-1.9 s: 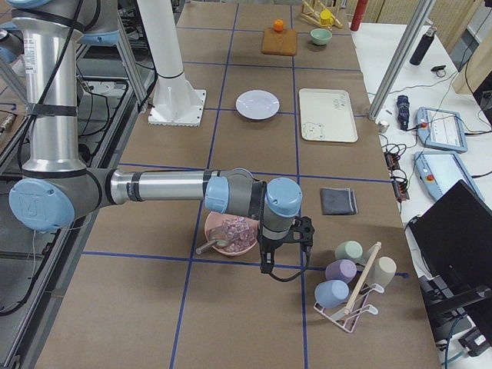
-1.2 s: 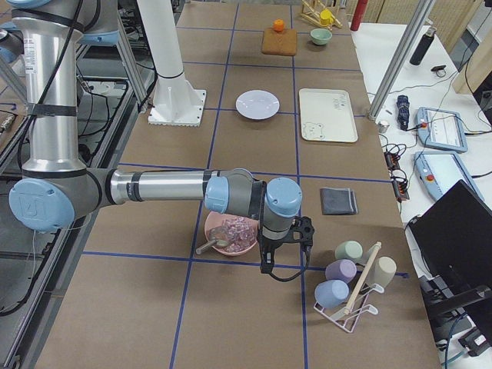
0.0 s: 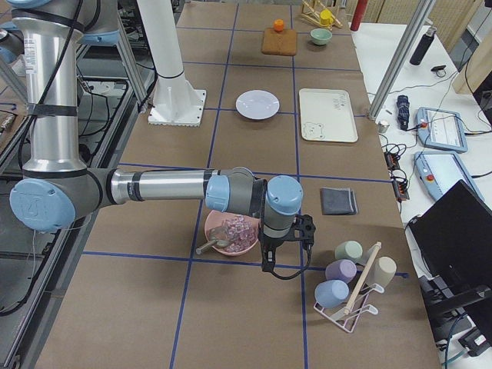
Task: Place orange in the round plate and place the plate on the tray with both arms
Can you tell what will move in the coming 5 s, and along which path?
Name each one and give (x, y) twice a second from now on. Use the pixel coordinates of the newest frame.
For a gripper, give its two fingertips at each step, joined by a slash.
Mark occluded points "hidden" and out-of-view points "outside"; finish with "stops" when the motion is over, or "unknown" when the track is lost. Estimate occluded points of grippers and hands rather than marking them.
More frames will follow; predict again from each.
orange: (278, 25) (278, 25) (278, 25) (278, 25) (278, 25) (278, 25) (278, 25) (278, 25) (282, 24) (290, 28) (300, 35)
robot's left gripper: outside outside/(283, 2) (282, 3)/(281, 10) (280, 13)/(280, 19) (278, 19)/(277, 25) (277, 21)/(277, 27) (278, 22)/(277, 29) (277, 23)/(277, 30) (279, 24)/(278, 29) (292, 19)/(292, 24) (297, 35)/(300, 41)
robot's right gripper: (267, 238)/(266, 266) (274, 233)/(276, 260) (275, 234)/(277, 261) (276, 231)/(278, 257) (276, 230)/(277, 256) (276, 229)/(278, 256) (277, 228)/(278, 255) (276, 228)/(278, 254) (277, 223)/(278, 250) (276, 223)/(277, 250) (273, 223)/(274, 249)

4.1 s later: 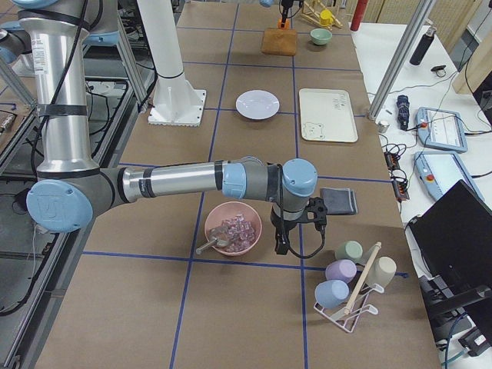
orange: (283, 24) (294, 30) (294, 42) (277, 66) (263, 85) (257, 98) (254, 102) (251, 105) stops
robot's left gripper: (282, 23)/(281, 28) (297, 17)/(297, 23) (292, 45)/(295, 51) (269, 72)/(273, 78) (259, 91)/(262, 98) (256, 96)/(259, 103) (268, 84)/(272, 90) (289, 55)/(292, 61) (305, 29)/(306, 36) (310, 13)/(313, 21) (311, 6)/(314, 14)
robot's right gripper: (277, 223)/(278, 250) (275, 224)/(276, 250) (274, 222)/(275, 249) (275, 219)/(276, 246) (275, 216)/(276, 243) (276, 215)/(277, 242) (280, 211)/(282, 238) (293, 175)/(293, 200) (293, 138)/(290, 160) (289, 118)/(285, 137) (279, 107)/(274, 125)

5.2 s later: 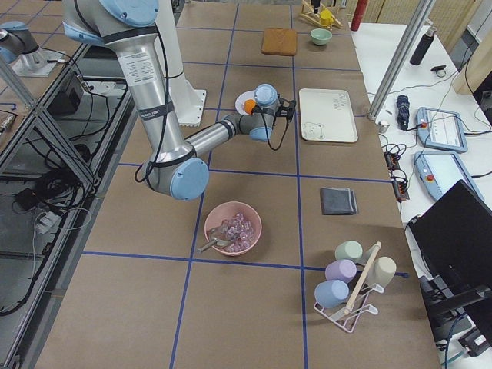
robot's right gripper: (274, 106)/(270, 123) (270, 106)/(266, 123) (267, 108)/(262, 125) (263, 107)/(259, 124) (262, 106)/(258, 123) (260, 105)/(256, 121) (260, 105)/(256, 121) (260, 107)/(257, 119) (260, 108)/(257, 118) (260, 109)/(258, 114) (260, 109)/(258, 114)

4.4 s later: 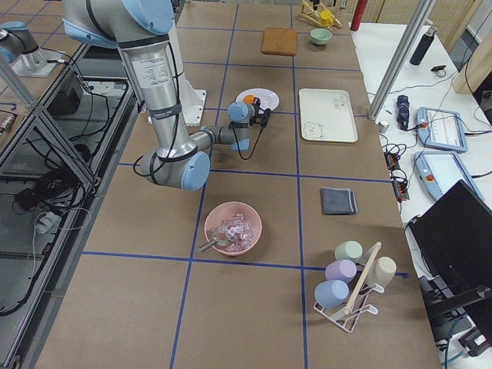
orange: (250, 101) (256, 100) (261, 99) (267, 98) (272, 92) (277, 86) (287, 83) (314, 89) (330, 96) (337, 104) (333, 106)
round white plate: (258, 101) (258, 100) (259, 99) (260, 98) (264, 93) (269, 89) (278, 86) (305, 91) (320, 97) (325, 104) (326, 108)
robot's right gripper: (260, 109)/(258, 115) (260, 109)/(258, 114) (260, 107)/(259, 111) (260, 106)/(260, 107) (262, 101)/(262, 102) (264, 97)/(263, 99) (275, 95)/(275, 96) (300, 99)/(300, 100) (317, 103)/(317, 105) (323, 109)/(322, 111) (323, 110)/(321, 114)

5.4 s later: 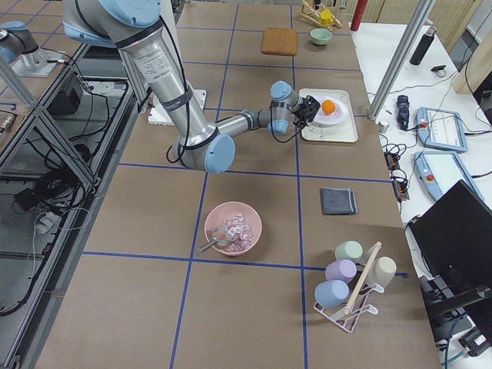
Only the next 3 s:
robot's left gripper: (311, 0)/(315, 9) (311, 0)/(314, 9) (309, 2)/(311, 10) (302, 4)/(303, 13) (293, 4)/(293, 12) outside/(284, 2) outside
robot's right gripper: (316, 111)/(309, 125) (314, 117)/(307, 133) (325, 134)/(321, 153) (313, 184)/(318, 206) (278, 227)/(282, 254) (271, 237)/(275, 264) (270, 240)/(273, 268)

